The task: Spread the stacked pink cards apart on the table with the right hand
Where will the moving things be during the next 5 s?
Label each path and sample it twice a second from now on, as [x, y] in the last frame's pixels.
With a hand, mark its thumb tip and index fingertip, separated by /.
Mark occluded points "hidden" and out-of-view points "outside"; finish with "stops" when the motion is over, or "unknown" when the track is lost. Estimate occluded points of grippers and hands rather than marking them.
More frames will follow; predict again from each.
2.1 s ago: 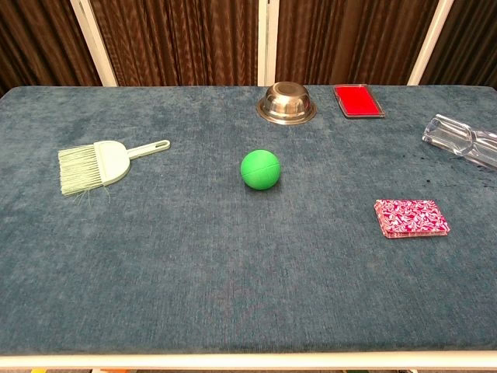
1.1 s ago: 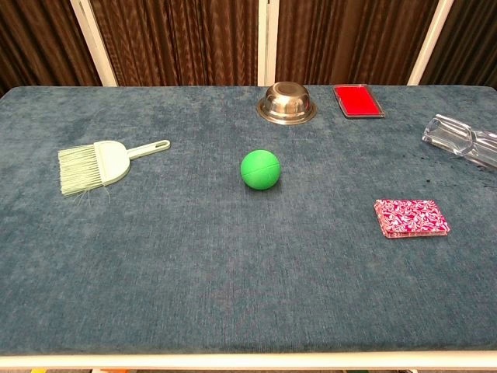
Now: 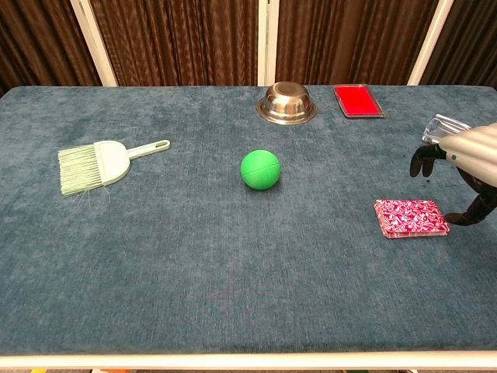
pink patterned card packet: [412, 216] [412, 216] [412, 216] [411, 215] [410, 215] [411, 216] [411, 215] [411, 212] [407, 198] [391, 162] [372, 152]
right hand: [445, 218]/[413, 175] [432, 227]/[402, 185] [425, 234]/[395, 193] [421, 235]/[391, 194] [418, 234]/[390, 193] [417, 235]/[391, 198] [417, 234]/[393, 198] [416, 232]/[393, 195] [411, 217]/[389, 181] [393, 180]/[373, 146] [374, 168]/[356, 139]

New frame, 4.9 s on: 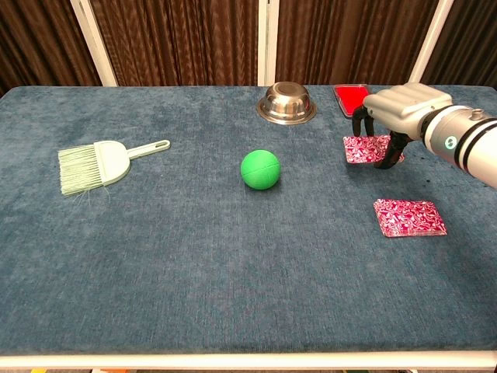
pink patterned card packet: [374, 149] [367, 164] stops
pink patterned card packet: [410, 218] [410, 218] [410, 218] [410, 218] [410, 218] [410, 217] [407, 215] [408, 216] [405, 214] [408, 210] [434, 197]
right hand: [375, 166]/[357, 136] [370, 179]/[350, 151] [370, 176]/[347, 142] [393, 191]/[366, 152] [420, 227]/[386, 185] [417, 236]/[383, 194] [414, 236]/[381, 196] [414, 235]/[385, 198] [411, 233]/[383, 198] [414, 229]/[386, 193] [440, 218]/[413, 180]

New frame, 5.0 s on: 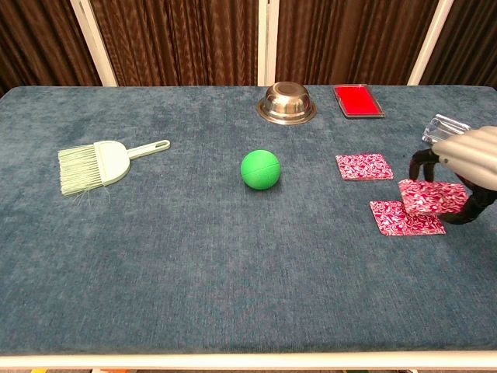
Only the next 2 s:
pink patterned card packet: [434, 197] [493, 192] [487, 200] [492, 206] [485, 207]
right hand: [440, 218]/[413, 180] [495, 213]/[475, 173] [492, 220]/[467, 182] [495, 225]/[473, 188] [495, 220]/[461, 170]

